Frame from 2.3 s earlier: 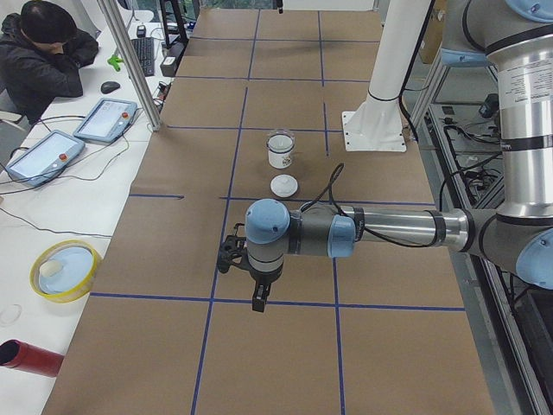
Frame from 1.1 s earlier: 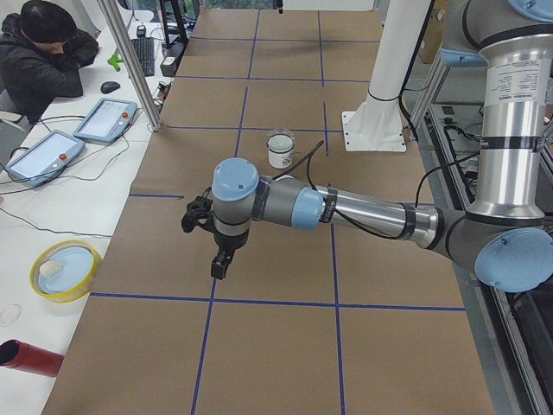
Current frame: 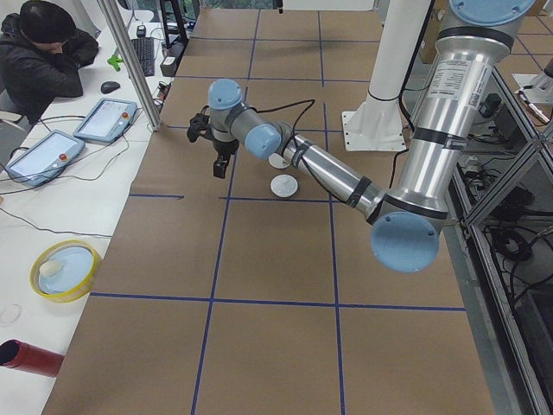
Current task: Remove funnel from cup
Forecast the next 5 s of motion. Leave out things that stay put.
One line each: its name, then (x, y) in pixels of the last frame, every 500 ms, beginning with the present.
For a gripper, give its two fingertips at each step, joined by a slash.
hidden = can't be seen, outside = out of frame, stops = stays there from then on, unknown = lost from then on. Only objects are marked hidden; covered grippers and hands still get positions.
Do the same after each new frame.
clear glass funnel: hidden (281, 138) (281, 138) (282, 136) (283, 133) (275, 128) (248, 122) (222, 127) (199, 151) (195, 161) (193, 168)
robot's left gripper: (222, 178)/(232, 156) (254, 141)/(257, 123) (276, 133)/(276, 116) (279, 134)/(279, 123) (280, 129)/(280, 129) (281, 112)/(281, 111) (252, 103)/(251, 102) (212, 116)/(211, 115) (192, 141)/(192, 141) (188, 153)/(187, 152) (190, 159)/(184, 152)

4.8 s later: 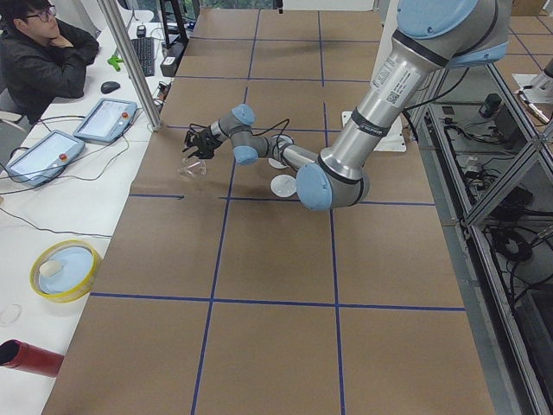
robot's left gripper: (189, 157)/(185, 153) (196, 161)/(185, 145) (220, 161)/(212, 141) (246, 161)/(245, 143) (265, 172)/(267, 154) (276, 184)/(278, 167) (284, 187)/(286, 170) (285, 187)/(287, 170) (285, 188)/(287, 172) (285, 186)/(286, 176) (284, 184)/(284, 177)

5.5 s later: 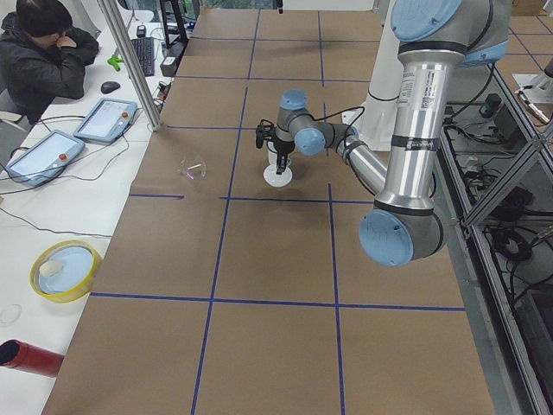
white round lid: (277, 175) (277, 148) (279, 142) stops
robot's left gripper: (279, 174)/(280, 168) (279, 148)/(278, 141) (278, 137)/(278, 131) (284, 137)/(283, 131) (284, 136)/(283, 130) (283, 140)/(282, 134) (283, 140)/(282, 135) (283, 141)/(282, 134) (282, 142)/(279, 127) (252, 156)/(257, 139) (232, 210)/(243, 189)

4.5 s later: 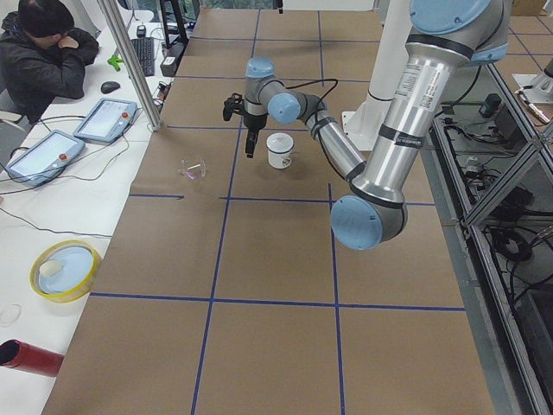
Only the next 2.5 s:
robot's left gripper: (249, 159)/(255, 142) (232, 216)/(243, 194) (248, 277)/(258, 249) (257, 303)/(267, 272) stops

